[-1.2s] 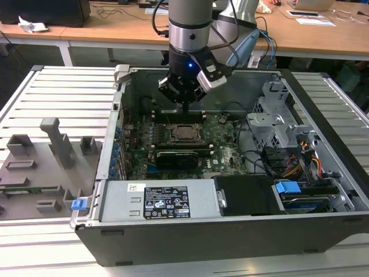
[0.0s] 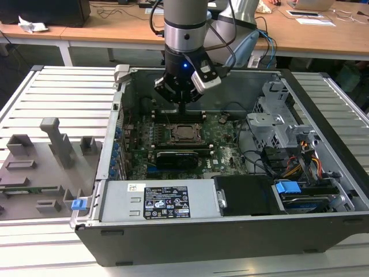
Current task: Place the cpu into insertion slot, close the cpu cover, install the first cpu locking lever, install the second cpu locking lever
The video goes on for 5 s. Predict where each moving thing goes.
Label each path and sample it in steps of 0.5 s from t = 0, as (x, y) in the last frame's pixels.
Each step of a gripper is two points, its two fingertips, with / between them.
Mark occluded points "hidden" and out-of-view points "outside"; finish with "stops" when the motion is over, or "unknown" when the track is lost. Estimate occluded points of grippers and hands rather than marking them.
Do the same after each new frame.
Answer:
gripper: (182, 114)/(181, 114) (180, 114)/(179, 114) (178, 114)/(178, 114) (175, 115)/(175, 115) (167, 115)/(167, 115) (163, 116)/(162, 116) (160, 116)/(159, 116) (159, 114)/(158, 114) (158, 113)/(158, 113) stops

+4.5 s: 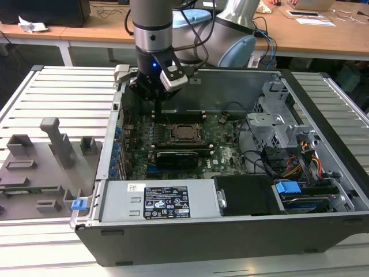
metal CPU locking lever: (168, 118) (168, 118) (169, 117) (170, 117) (170, 117) (174, 117) (181, 119) stops
gripper: (158, 112)/(158, 112) (159, 111)/(159, 111) (163, 111)/(163, 111) (165, 111)/(165, 111) (167, 111)/(167, 111) (170, 111)/(170, 111) (173, 111)/(173, 111) (177, 111)/(177, 111) (178, 111)/(178, 111) stops

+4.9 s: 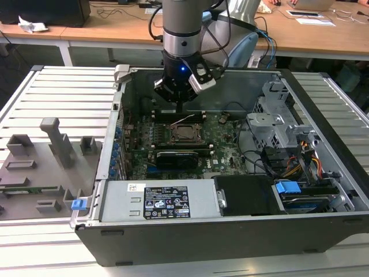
gripper: (179, 112)/(179, 112) (180, 116)/(180, 116) (181, 116)/(181, 116) (183, 117)/(183, 117) (184, 117)/(183, 117) (184, 117)/(184, 117) (184, 118)/(184, 118) stops

